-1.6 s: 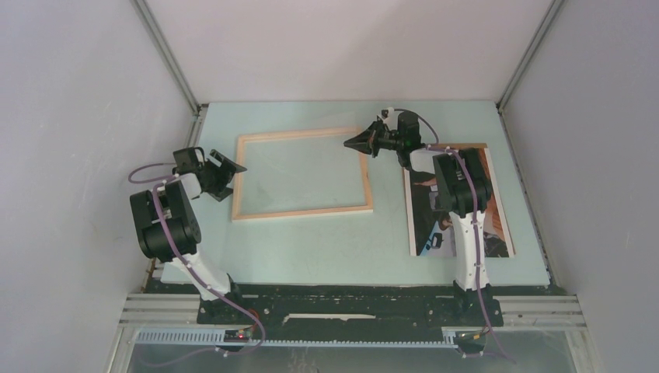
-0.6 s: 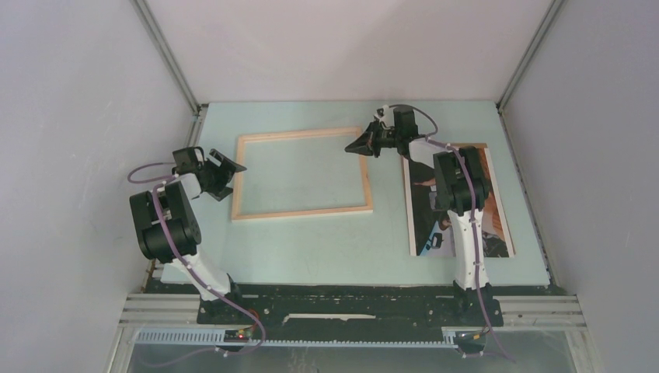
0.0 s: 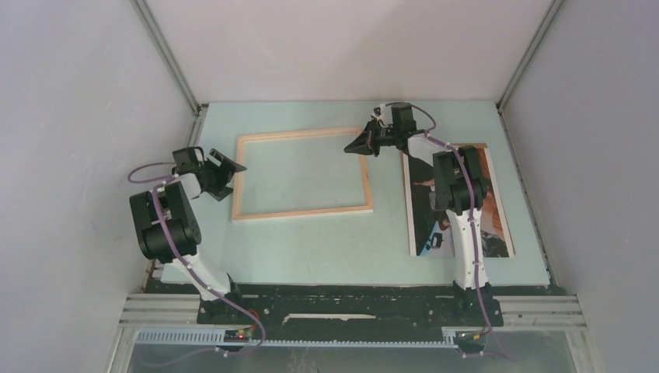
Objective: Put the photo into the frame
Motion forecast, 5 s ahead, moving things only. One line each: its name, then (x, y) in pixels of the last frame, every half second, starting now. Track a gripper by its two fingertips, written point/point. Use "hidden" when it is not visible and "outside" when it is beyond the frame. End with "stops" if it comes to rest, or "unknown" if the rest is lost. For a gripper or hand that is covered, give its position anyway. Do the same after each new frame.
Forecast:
robot's right gripper: (344, 150)/(344, 150) (344, 154)/(344, 154) (344, 155)/(344, 155) (343, 154)/(343, 154) (344, 153)/(344, 153) (346, 156)/(346, 156) (345, 159)/(345, 159) (346, 158)/(346, 158) (346, 157)/(346, 157) (348, 161)/(348, 161) (349, 164)/(354, 168)

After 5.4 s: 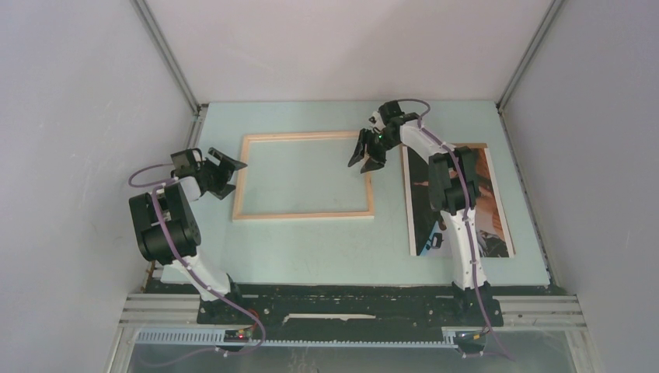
robot's left gripper: (237, 185)/(245, 165) (238, 184)/(246, 164) (236, 186)/(247, 166) (234, 172)/(251, 155) (271, 163)/(291, 154) (373, 198)/(395, 206) (412, 224)/(434, 223) (416, 225)/(439, 217) (416, 225)/(439, 216) (415, 225)/(439, 216) (400, 213)/(427, 212)
robot's right gripper: (350, 165)/(361, 171) (353, 164)/(373, 170) (364, 167)/(385, 172) (387, 188)/(407, 195) (467, 201)/(479, 224) (505, 225)/(506, 252) (516, 232)/(514, 258) (509, 234)/(508, 259) (505, 224)/(504, 247) (499, 218)/(500, 235) (492, 217)/(492, 217)

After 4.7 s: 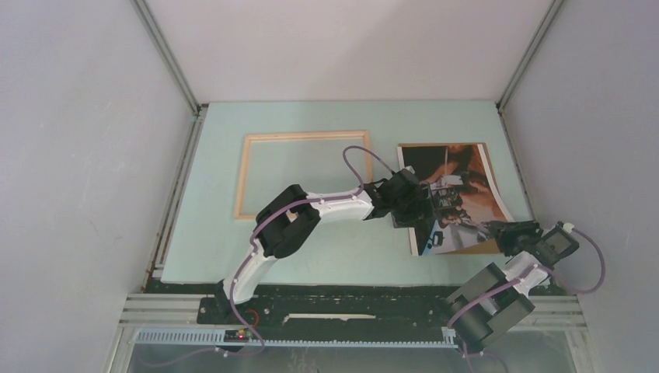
photo print with white back: (448, 197) (450, 186) (428, 185) (416, 182) (421, 179) (414, 168) (350, 173) (324, 175) (316, 173) (308, 171) (306, 171)
robot's left gripper: (414, 224)/(439, 217) (387, 183)/(415, 189) (382, 181)/(408, 197) (395, 195)/(419, 212) (401, 193)/(406, 197) (393, 184)/(393, 184) (311, 139)/(311, 139) (263, 158)/(263, 158) (242, 153)/(242, 153) (252, 154)/(252, 154) (258, 161)/(258, 161)
robot's right gripper: (493, 222)/(494, 228) (489, 186)/(489, 186) (441, 165)/(441, 165) (441, 163)/(441, 163) (457, 165)/(457, 165) (456, 131)/(477, 151) (483, 131)/(513, 144) (444, 149)/(471, 160) (433, 158)/(460, 168) (430, 162)/(455, 172) (428, 165)/(453, 175)

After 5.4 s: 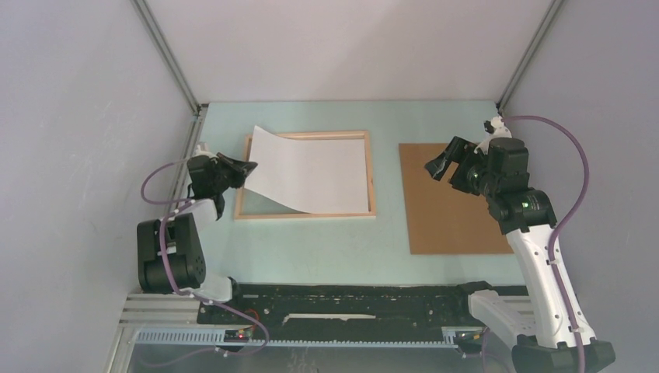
robot's left gripper: (255, 163)/(255, 163) (251, 169)/(251, 169) (254, 161)/(254, 161) (254, 166)/(254, 166) (253, 164)/(253, 164) (259, 171)/(261, 169) (228, 181)/(245, 165) (260, 180)/(283, 168) (386, 187)/(411, 187) (405, 206)/(431, 200) (397, 213)/(421, 203)
robot's right gripper: (428, 165)/(453, 175) (427, 165)/(451, 175) (426, 165)/(451, 175) (428, 165)/(451, 174) (428, 165)/(452, 174) (428, 165)/(451, 175) (424, 169)/(447, 179) (430, 173)/(453, 184) (503, 204)/(510, 231) (526, 218)/(526, 245) (510, 212)/(518, 237)

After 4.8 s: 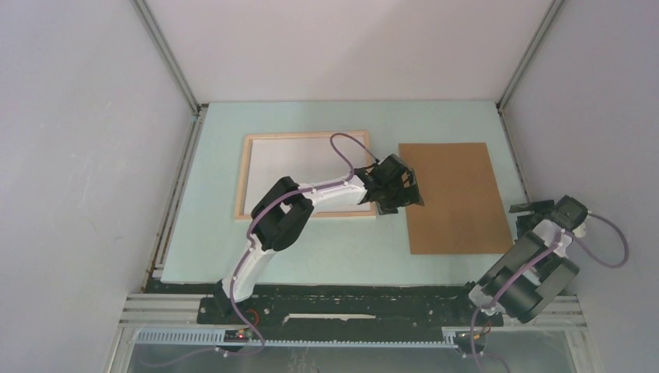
brown backing board: (453, 198) (445, 194) (438, 189) (416, 186) (400, 185) (396, 185) (397, 183) (401, 179) (401, 174) (392, 169) (385, 168)
robot's left gripper: (397, 211)/(422, 203) (398, 214)/(421, 201) (391, 202)/(415, 190) (368, 210)/(391, 197) (357, 205)/(379, 193) (348, 203)/(367, 191) (348, 202)/(364, 193) (357, 191)/(363, 187) (373, 183)/(374, 182) (382, 176)/(382, 176) (367, 157)/(367, 157)
robot's right gripper: (513, 213)/(517, 240) (492, 211)/(503, 235) (476, 212)/(490, 234) (452, 209)/(467, 227) (439, 207)/(455, 223) (433, 208)/(449, 224) (433, 208)/(448, 224) (434, 208)/(450, 224) (434, 208)/(450, 224) (435, 204)/(452, 219) (445, 175)/(466, 191)

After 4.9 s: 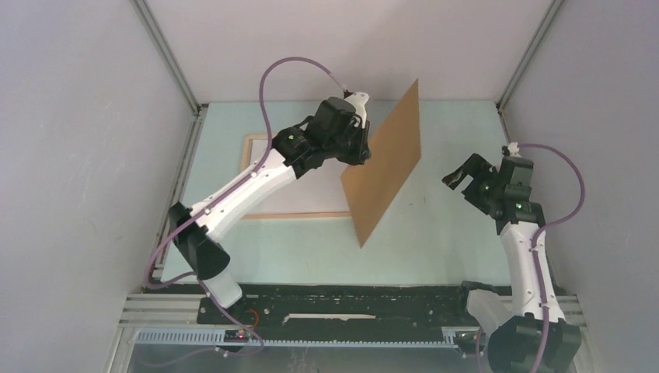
brown backing board: (385, 165) (383, 189) (386, 207) (395, 213) (419, 207) (408, 198) (385, 194) (374, 195) (352, 185) (302, 158) (282, 164)
robot's left gripper: (370, 155)/(370, 155) (370, 188)/(370, 188) (389, 209)/(389, 209) (397, 217)/(400, 220) (379, 201)/(404, 226) (307, 179)/(326, 173) (326, 185)/(327, 182) (321, 183)/(319, 183) (315, 178)/(315, 178) (259, 157)/(259, 157) (261, 173)/(261, 173)
robot's right gripper: (445, 179)/(466, 195) (440, 145)/(459, 167) (430, 151)/(449, 169) (439, 170)/(446, 178) (459, 181)/(459, 181) (436, 151)/(436, 151) (414, 145)/(414, 145) (410, 141)/(410, 141) (414, 132)/(420, 146) (421, 151)/(436, 166) (396, 176)/(414, 188)

